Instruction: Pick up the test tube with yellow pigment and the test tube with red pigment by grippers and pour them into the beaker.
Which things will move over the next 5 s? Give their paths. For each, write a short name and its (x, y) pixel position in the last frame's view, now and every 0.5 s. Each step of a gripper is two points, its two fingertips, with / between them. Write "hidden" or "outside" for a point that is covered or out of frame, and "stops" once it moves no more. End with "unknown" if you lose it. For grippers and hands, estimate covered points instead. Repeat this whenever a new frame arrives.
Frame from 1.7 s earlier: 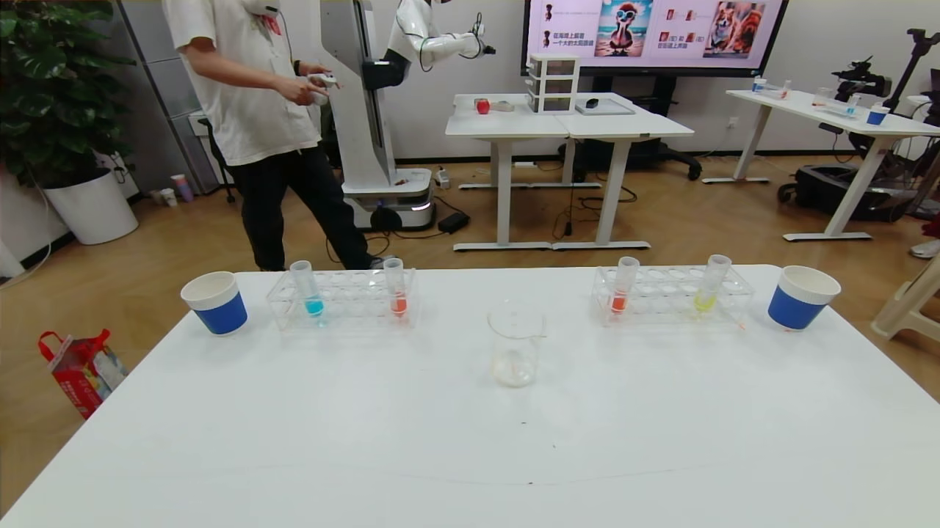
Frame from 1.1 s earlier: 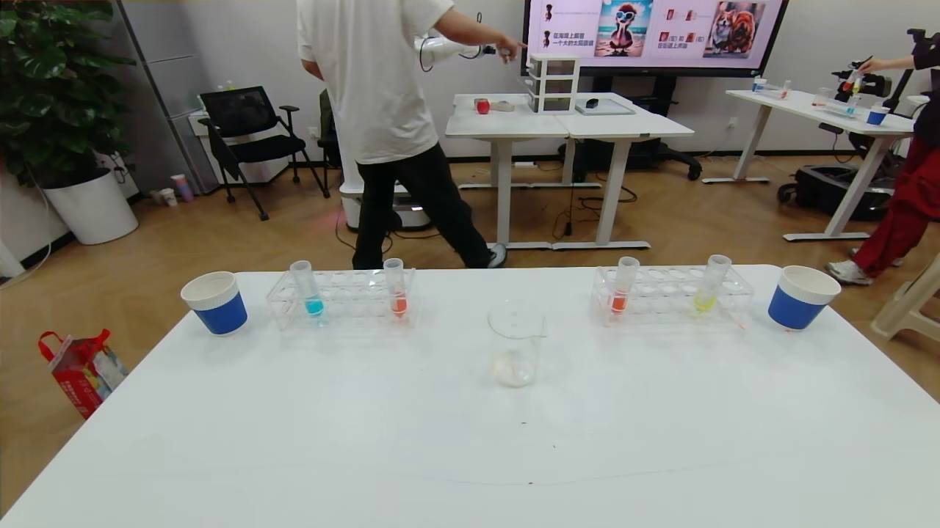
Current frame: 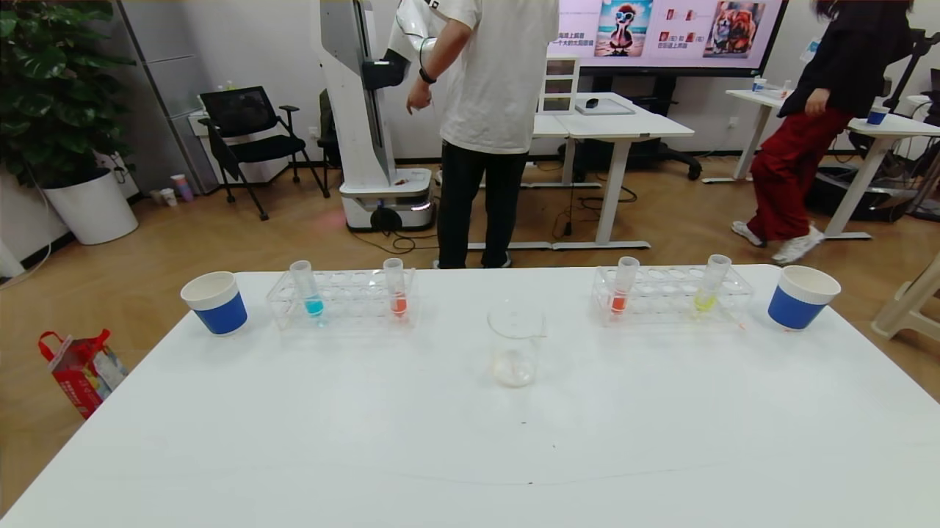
test tube with yellow pigment: (712, 285) (712, 285) (712, 285) (712, 285) (712, 285) (712, 285) (713, 283) (721, 266) (713, 232) (651, 224) (572, 226)
robot's right gripper: outside (867, 294)/outside (755, 266)/(830, 263) (716, 279)/(779, 277) (691, 270)/(744, 266) (685, 259)/(734, 255) (700, 254)/(714, 253) (708, 235)/(722, 234) (710, 199)/(725, 198) (618, 157)/(632, 149) (531, 191)/(542, 176)

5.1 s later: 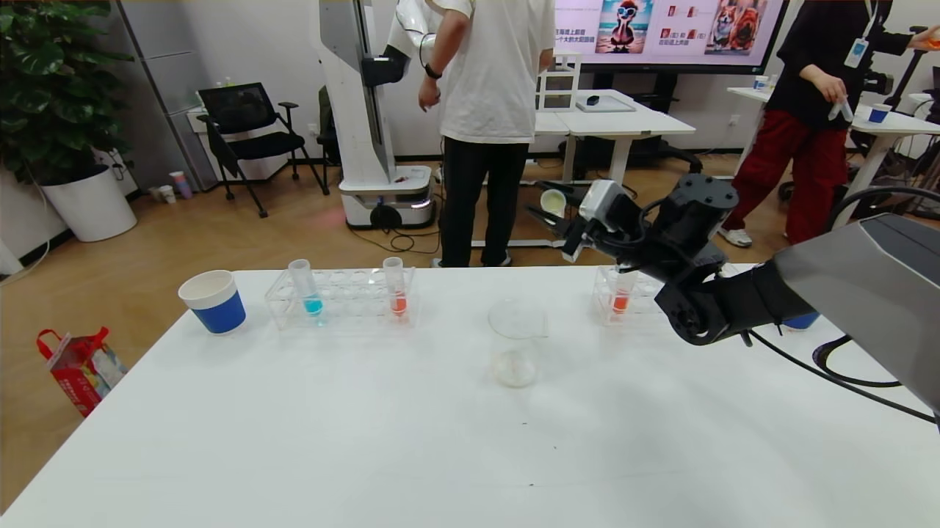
test tube with yellow pigment: (561, 226) (552, 235) (542, 245) (534, 252) (533, 251) (533, 247) (532, 243) (537, 236) (595, 191) (653, 147) (702, 175)
robot's right gripper: (527, 195)/(538, 179) (508, 237)/(515, 218) (505, 256)/(509, 237) (507, 255)/(510, 238) (505, 259)/(507, 243) (505, 253)/(505, 238) (506, 254)/(505, 241) (506, 250)/(505, 237) (528, 190)/(532, 169) (626, 104)/(643, 92) (681, 156)/(698, 155)

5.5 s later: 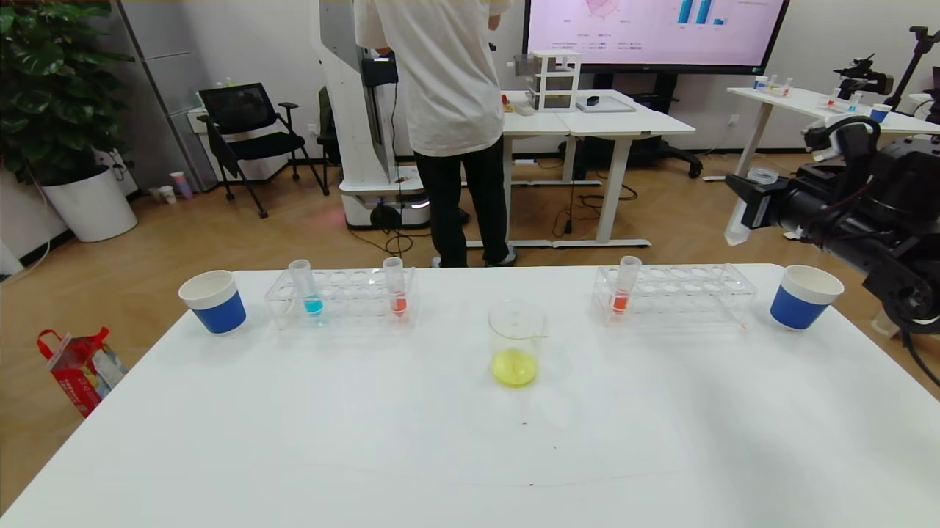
test tube with yellow pigment: (748, 207) (780, 232) (812, 257) (819, 272) (807, 281) (795, 289) stops
robot's right gripper: (737, 171)/(754, 169) (833, 187)/(852, 187) (824, 217)/(842, 217) (814, 241)/(831, 241) (788, 226)/(851, 227) (749, 183)/(811, 179) (781, 135)/(858, 127) outside outside outside outside

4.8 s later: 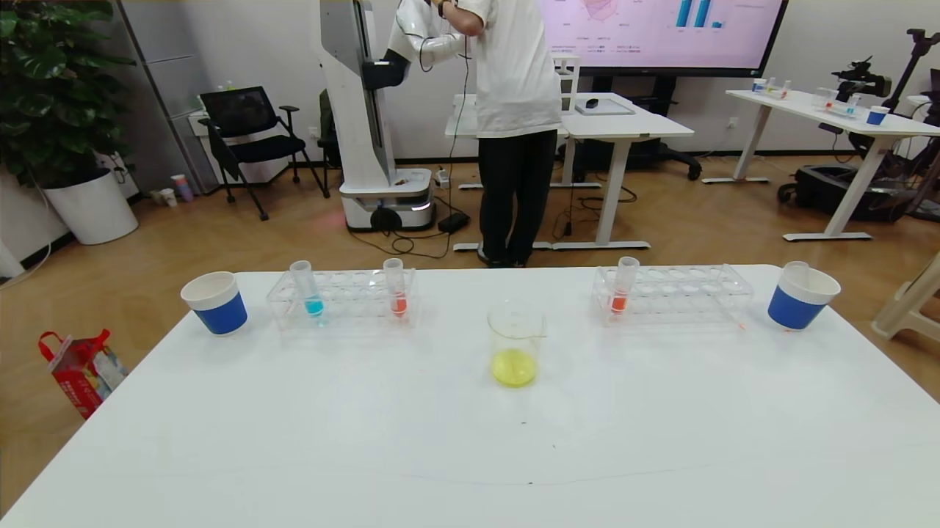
test tube with red pigment: (397, 289) (397, 289) (397, 289) (397, 289) (397, 289) (397, 289) (397, 289) (397, 289) hidden hidden (397, 267)
robot's left gripper: outside outside outside outside/(77, 469) (143, 264)/(240, 263) (313, 270)/(388, 268) (356, 283)/(421, 283) (375, 266)/(433, 267) (377, 259)/(435, 259) (397, 258)/(417, 259) (397, 240)/(414, 241)

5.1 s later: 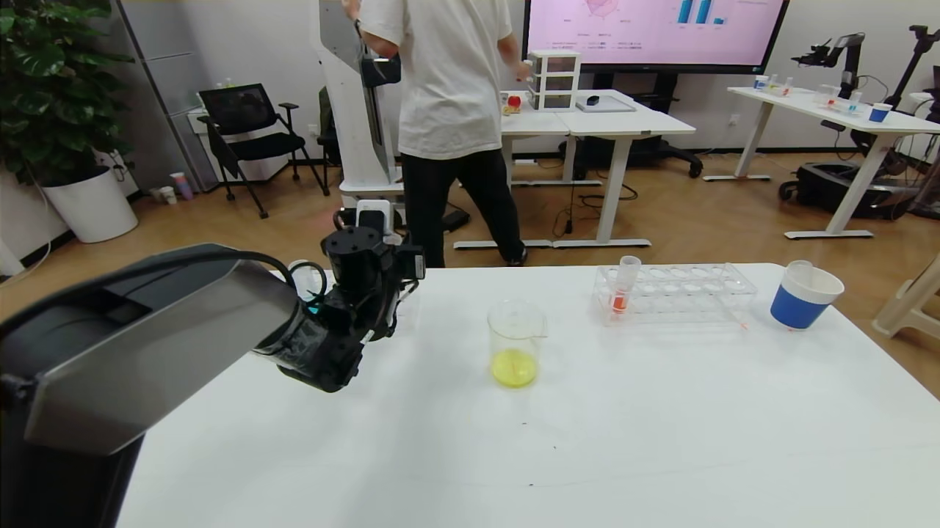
test tube with red pigment: (397, 267) (406, 244) (437, 244) (468, 250) (480, 255) (496, 256) (500, 261) (500, 266) (502, 270) hidden hidden
robot's left gripper: (396, 235)/(413, 235) (405, 212)/(423, 213) (460, 215)/(475, 227) (500, 230)/(510, 249) (518, 243)/(523, 263) (546, 239)/(546, 259) (549, 254)/(546, 272) (546, 261)/(542, 277) (548, 271)/(542, 285) (547, 265)/(542, 280) (471, 183)/(486, 198)

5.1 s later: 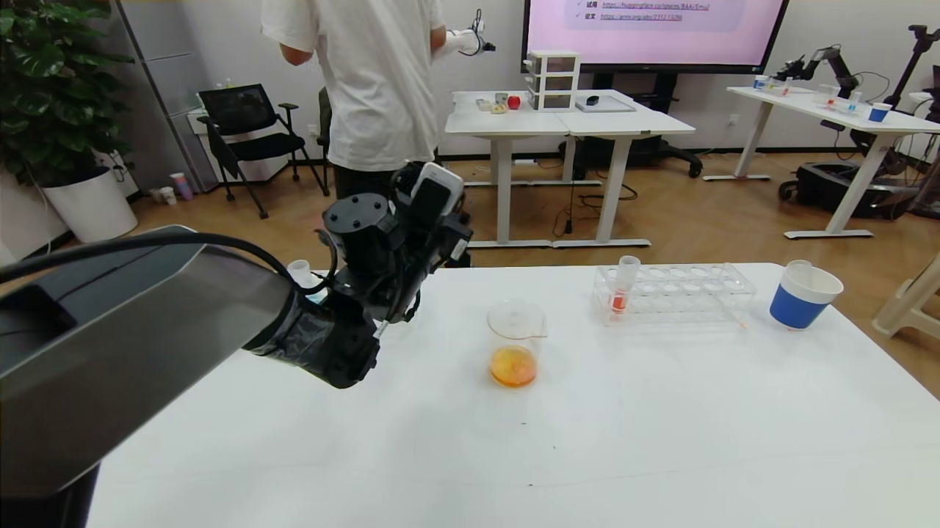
test tube with red pigment: hidden hidden (305, 224) (209, 218) (183, 236) (194, 262) (204, 287) stops
robot's left gripper: (447, 185)/(465, 195) (390, 214)/(408, 213) (312, 188)/(332, 185) (173, 182)/(194, 178) (174, 204)/(194, 199) (196, 238)/(214, 233) (191, 250)/(229, 240) (183, 224)/(245, 211) (241, 164)/(308, 156) (125, 99)/(226, 97) outside

